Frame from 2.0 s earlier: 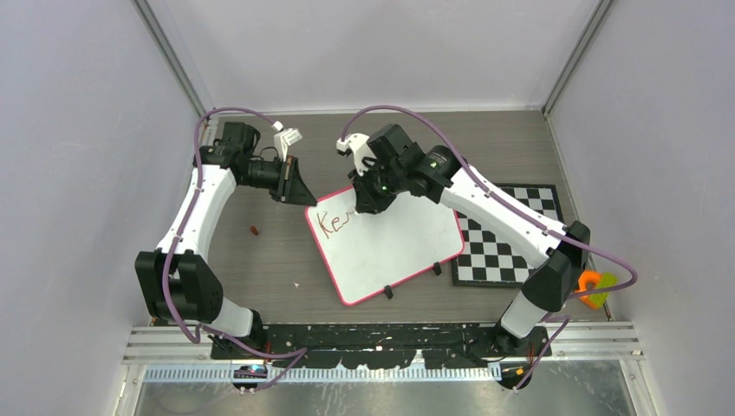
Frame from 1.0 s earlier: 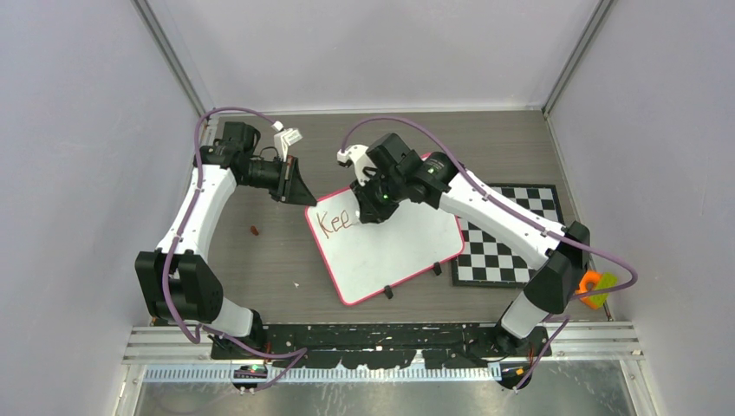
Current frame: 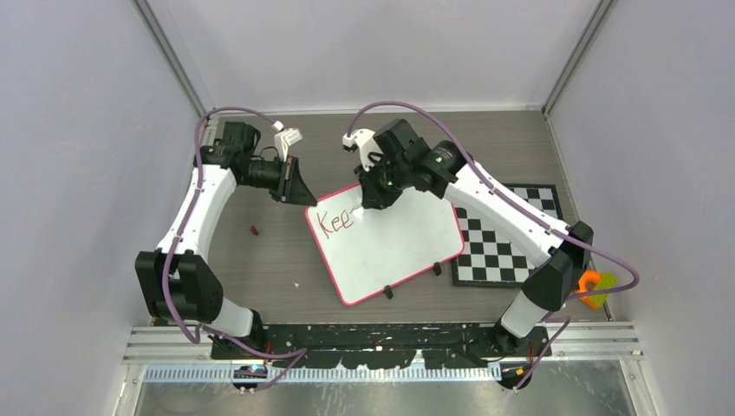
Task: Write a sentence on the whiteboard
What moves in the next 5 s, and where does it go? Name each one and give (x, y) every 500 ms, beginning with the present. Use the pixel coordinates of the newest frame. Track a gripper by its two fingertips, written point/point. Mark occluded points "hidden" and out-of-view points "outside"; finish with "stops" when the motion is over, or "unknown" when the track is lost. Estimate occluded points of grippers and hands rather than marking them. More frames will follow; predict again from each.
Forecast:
white marker pen: (363, 208) (363, 208) (365, 228) (362, 220) (364, 208) (367, 210) (369, 213) (372, 211) (384, 208) (388, 214) (383, 209)
robot's right gripper: (367, 203)/(369, 201) (366, 203)/(368, 201) (367, 228)/(369, 226) (363, 212)/(365, 210) (366, 206)/(368, 204) (370, 207)/(373, 205) (370, 214)/(373, 212) (367, 216)/(369, 214) (386, 207)/(388, 205) (391, 216)/(393, 214) (387, 207)/(389, 205)

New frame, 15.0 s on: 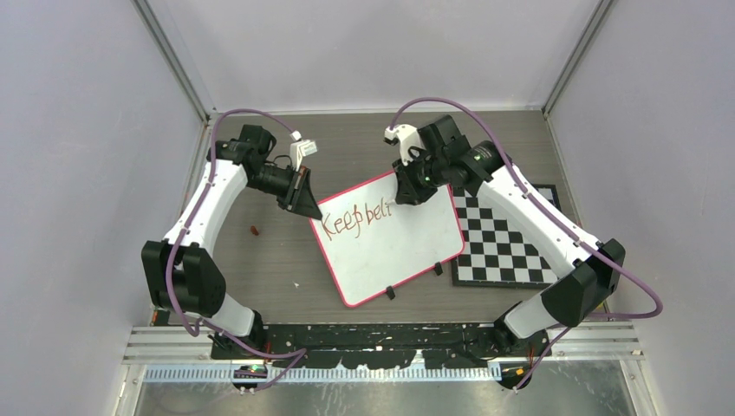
white marker pen: (397, 201) (404, 199) (404, 202) (404, 204) (405, 204) (403, 210) (407, 204) (408, 200) (411, 207) (414, 197) (416, 200)
robot's right gripper: (400, 199)/(402, 197) (407, 197)/(409, 195) (407, 201)/(409, 199) (408, 201)/(410, 200) (408, 196)/(410, 194) (406, 206)/(408, 204) (411, 204)/(413, 202) (411, 196)/(413, 194) (415, 207)/(417, 205) (416, 193)/(418, 191) (419, 198)/(422, 196)

